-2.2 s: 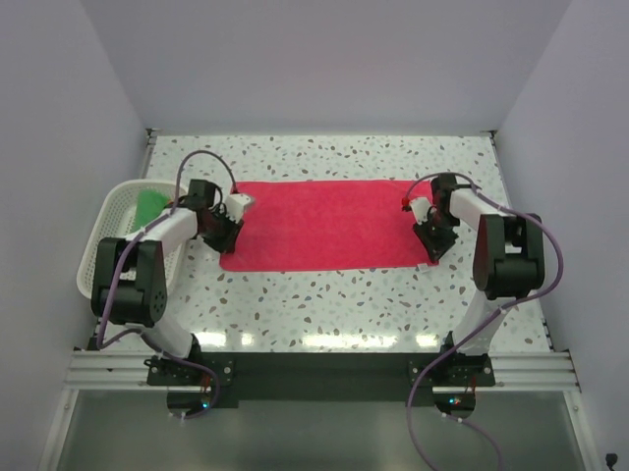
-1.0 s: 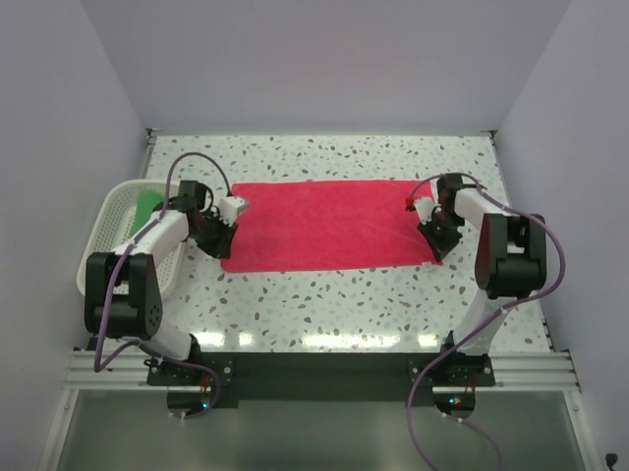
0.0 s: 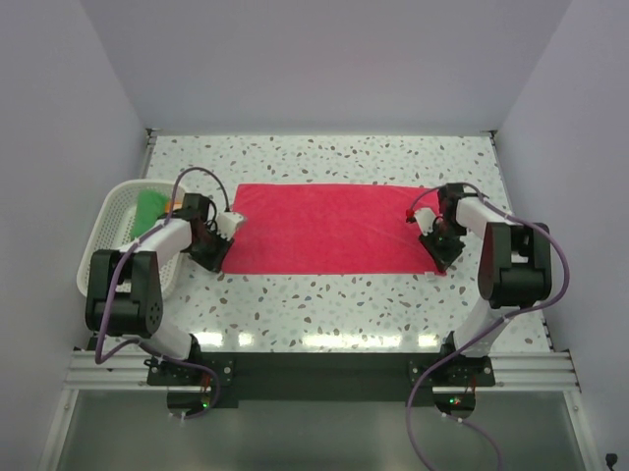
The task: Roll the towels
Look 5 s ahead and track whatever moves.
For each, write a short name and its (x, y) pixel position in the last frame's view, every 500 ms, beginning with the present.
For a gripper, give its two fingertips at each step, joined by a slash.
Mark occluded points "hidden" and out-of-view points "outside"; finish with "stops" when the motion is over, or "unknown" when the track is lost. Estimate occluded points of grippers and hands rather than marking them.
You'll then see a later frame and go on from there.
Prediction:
robot's left gripper: (216, 268)/(219, 271) (221, 212)/(231, 219) (233, 178)/(243, 183) (235, 180)/(245, 186) (236, 182)/(246, 187) (235, 182)/(246, 187) (235, 181)/(246, 186) (236, 183)/(246, 188) (238, 180)/(243, 182) stops
robot's right gripper: (440, 271)/(442, 270) (438, 221)/(444, 217) (429, 189)/(437, 188) (428, 185)/(436, 184) (433, 187)/(441, 187) (433, 189)/(441, 190) (436, 190)/(440, 192) (434, 191)/(435, 191) stops

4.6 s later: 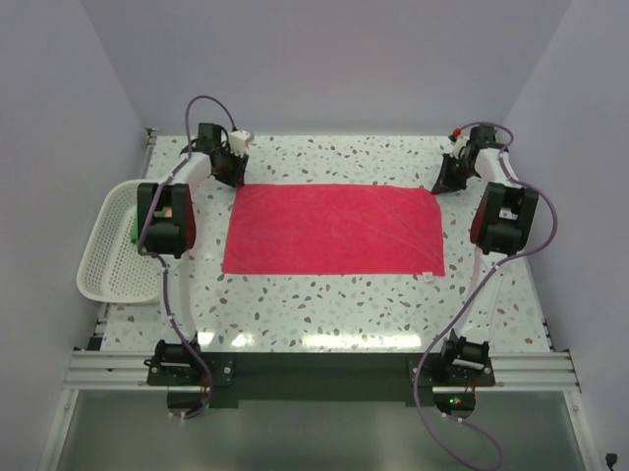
red towel: (333, 230) (333, 230) (332, 230) (331, 228) (328, 230) (328, 243) (329, 245) (329, 249) (329, 250) (330, 244) (332, 228)
robot's left gripper: (237, 181)/(243, 184) (242, 182)/(243, 183) (239, 180)/(239, 180) (234, 173)/(234, 173) (220, 183)/(220, 183) (220, 222)/(220, 222) (220, 234)/(220, 234) (219, 257)/(219, 257) (221, 269)/(221, 269) (220, 261)/(220, 261) (220, 187)/(220, 187)
robot's right gripper: (433, 193)/(433, 193) (433, 193)/(433, 193) (432, 191)/(432, 191) (434, 186)/(434, 186) (441, 192)/(441, 192) (442, 216)/(442, 216) (445, 228)/(445, 228) (444, 251)/(444, 251) (442, 261)/(442, 261) (444, 249)/(444, 249) (449, 177)/(449, 177)

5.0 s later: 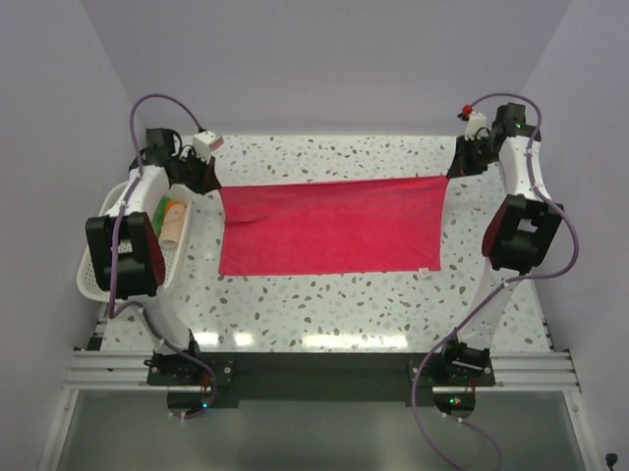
red towel: (332, 227) (328, 238) (328, 246) (327, 247) (328, 248) (328, 249) (329, 250) (331, 250) stops
robot's left gripper: (220, 186)/(220, 186) (220, 202)/(220, 202) (214, 232)/(214, 232) (216, 245)/(216, 245) (216, 248)/(216, 248) (218, 257)/(218, 257) (216, 263)/(216, 263) (214, 262)/(214, 262) (224, 259)/(230, 267) (222, 265)/(228, 272) (226, 268)/(229, 272)
robot's right gripper: (449, 177)/(449, 177) (443, 207)/(443, 207) (442, 239)/(442, 239) (440, 249)/(440, 249) (441, 247)/(441, 247) (441, 246)/(441, 246) (442, 245)/(442, 245) (448, 244)/(448, 244) stops

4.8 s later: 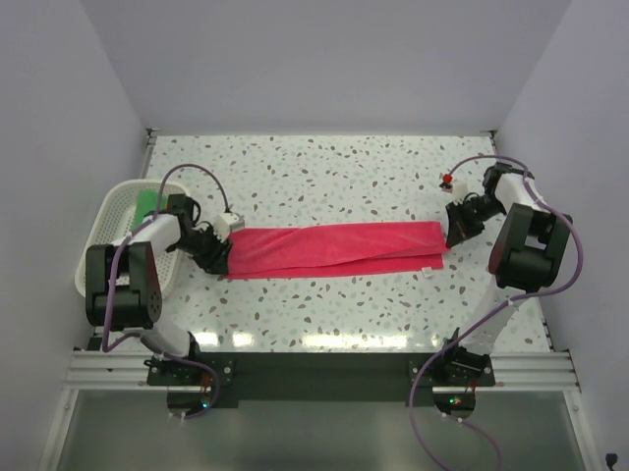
robot's left gripper: (224, 266)/(229, 272) (227, 269)/(231, 274) (229, 270)/(229, 270) (224, 265)/(224, 265) (221, 267)/(221, 267) (219, 266)/(219, 266) (216, 262)/(221, 268) (220, 227)/(229, 236) (229, 229)/(237, 236) (230, 230)/(230, 230) (228, 221)/(228, 221)
robot's right gripper: (448, 246)/(448, 246) (448, 246)/(448, 246) (448, 246)/(448, 246) (448, 246)/(448, 246) (448, 248)/(448, 248) (449, 248)/(449, 248) (441, 248)/(449, 245) (431, 221)/(441, 218) (428, 224)/(434, 223) (431, 225)/(431, 225) (434, 224)/(434, 224)

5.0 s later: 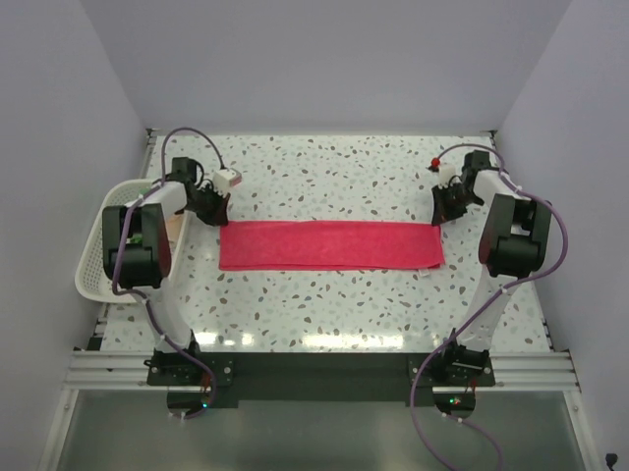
robot's left gripper: (227, 222)/(227, 222) (227, 211)/(227, 211) (224, 193)/(238, 202) (230, 229)/(234, 232) (229, 237)/(235, 242) (226, 242)/(236, 248) (224, 241)/(231, 244) (221, 236)/(228, 239) (224, 239)/(227, 240) (225, 236)/(225, 236) (222, 233)/(222, 233)
robot's right gripper: (434, 224)/(434, 224) (438, 222)/(438, 222) (432, 206)/(441, 203) (371, 228)/(373, 226) (334, 250)/(337, 246) (331, 253)/(334, 248) stops

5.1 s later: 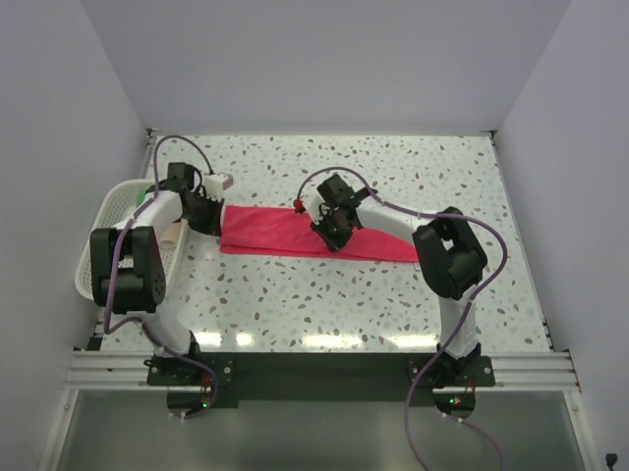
robot's left gripper: (221, 234)/(221, 234) (219, 232)/(219, 232) (220, 233)/(220, 233) (216, 234)/(216, 234) (215, 248)/(217, 249) (232, 227)/(236, 229) (246, 211)/(248, 212) (241, 231)/(246, 233) (237, 224)/(251, 230) (236, 223)/(251, 230) (236, 218)/(251, 225)
robot's right gripper: (331, 249)/(331, 249) (331, 250)/(331, 250) (331, 250)/(331, 250) (331, 250)/(331, 250) (331, 260)/(335, 252) (379, 223)/(382, 221) (391, 239)/(393, 237) (399, 219)/(405, 215) (442, 213)/(453, 212) (431, 228)/(440, 228) (434, 229)/(434, 229)

